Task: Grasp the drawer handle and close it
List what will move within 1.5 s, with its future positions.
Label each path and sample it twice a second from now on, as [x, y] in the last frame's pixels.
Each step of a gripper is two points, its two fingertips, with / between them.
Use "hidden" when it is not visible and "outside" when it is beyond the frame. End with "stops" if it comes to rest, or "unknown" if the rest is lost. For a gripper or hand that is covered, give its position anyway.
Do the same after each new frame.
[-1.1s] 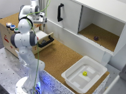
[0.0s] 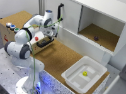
gripper: [53, 37]/[46, 35] [55, 42]/[48, 40] [54, 44]/[50, 43] [52, 44]/[51, 44]

